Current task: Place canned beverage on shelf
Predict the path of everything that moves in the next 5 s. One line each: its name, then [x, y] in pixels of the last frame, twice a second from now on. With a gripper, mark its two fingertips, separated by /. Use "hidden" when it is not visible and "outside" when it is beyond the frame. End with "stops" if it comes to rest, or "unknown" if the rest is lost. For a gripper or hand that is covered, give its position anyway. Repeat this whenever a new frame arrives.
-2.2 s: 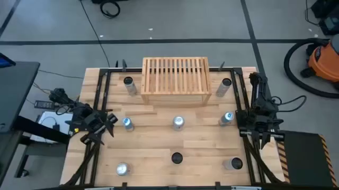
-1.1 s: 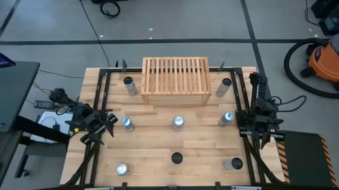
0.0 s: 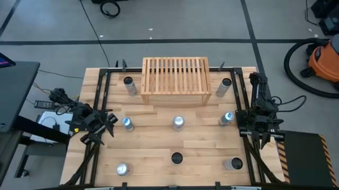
robot's right gripper: [261, 149]/[260, 149] [261, 149]/[260, 149] [261, 149]/[260, 149] [251, 144]/[250, 144] [232, 128]/[232, 127] [237, 129]/[236, 128] [235, 127]/[235, 126] [230, 122]/[229, 120] [230, 122]/[226, 113] [235, 125]/[228, 111] [229, 111]/[228, 99]

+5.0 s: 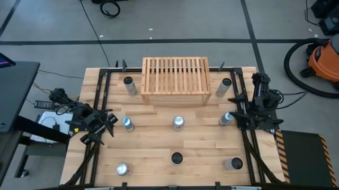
robot's left gripper: [113, 137]/[104, 145] [113, 137]/[104, 145] [113, 137]/[104, 145] [111, 136]/[102, 144] [109, 134]/[102, 143] [117, 120]/[111, 130] [117, 120]/[111, 130] [118, 121]/[112, 131] [120, 123]/[114, 132] [121, 123]/[115, 133] [122, 124]/[116, 134]
robot's right gripper: [229, 111]/[228, 99] [229, 98]/[232, 86] [232, 99]/[232, 86] [249, 115]/[239, 101] [261, 131]/[251, 114] [271, 129]/[258, 112] [264, 142]/[254, 124] [239, 139]/[232, 119] [211, 106]/[213, 88] [203, 102]/[202, 86] [206, 86]/[211, 75]

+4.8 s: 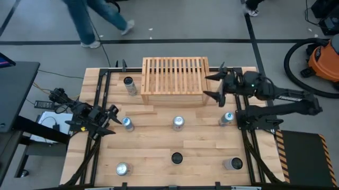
silver can with black top: [224, 88] [224, 88] [224, 88] [224, 88] [224, 88] hidden hidden hidden [225, 67] hidden [208, 58]
robot's right gripper: [203, 91]/[205, 78] [212, 80]/[220, 71] [219, 80]/[230, 74] [222, 82]/[233, 79] [221, 84]/[233, 82] [219, 85]/[230, 82] [220, 85]/[229, 83] [217, 81]/[225, 79] [220, 67]/[229, 64] [216, 55]/[225, 51] [205, 53]/[214, 49]

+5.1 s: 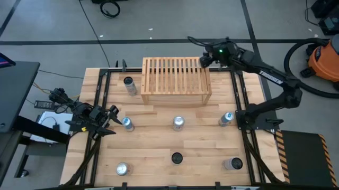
robot's left gripper: [122, 124]/[116, 133] [122, 124]/[116, 133] [123, 125]/[117, 134] [123, 125]/[117, 134] [123, 125]/[117, 134] [123, 125]/[117, 134] [123, 125]/[117, 134] [123, 125]/[117, 134] [123, 125]/[117, 134] [124, 122]/[119, 131] [127, 112]/[124, 121]
robot's right gripper: [204, 54]/[212, 49] [200, 57]/[208, 52] [199, 58]/[208, 53] [197, 57]/[207, 52] [198, 58]/[207, 52] [197, 55]/[207, 49] [196, 53]/[206, 46] [199, 53]/[208, 45] [201, 76]/[206, 66] [201, 95]/[203, 84] [190, 101]/[194, 89]

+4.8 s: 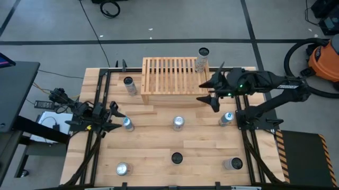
robot's left gripper: [126, 116]/[123, 125] [126, 113]/[124, 122] [126, 113]/[124, 123] [127, 114]/[124, 124] [126, 113]/[124, 122] [127, 113]/[123, 125] [128, 112]/[123, 127] [128, 111]/[123, 126] [128, 111]/[124, 126] [129, 111]/[130, 125] [130, 112]/[133, 125]
robot's right gripper: [196, 99]/[198, 87] [181, 107]/[185, 95] [180, 110]/[183, 98] [180, 109]/[183, 97] [180, 111]/[183, 99] stops

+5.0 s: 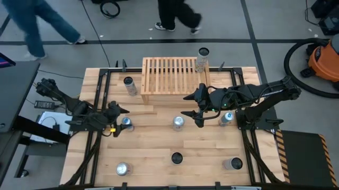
blue and silver can: [128, 124] [128, 124] [128, 124] [128, 124] [128, 124] [128, 124] [128, 124] [128, 124] [134, 113] [142, 102] [150, 90]
robot's left gripper: [130, 112]/[133, 125] [125, 112]/[130, 123] [125, 112]/[130, 123] [125, 113]/[130, 124] [127, 116]/[132, 127] [126, 117]/[132, 128] [127, 118]/[131, 127] [128, 119]/[131, 126] [134, 107]/[136, 116] [136, 84]/[139, 94] [151, 83]/[152, 93]

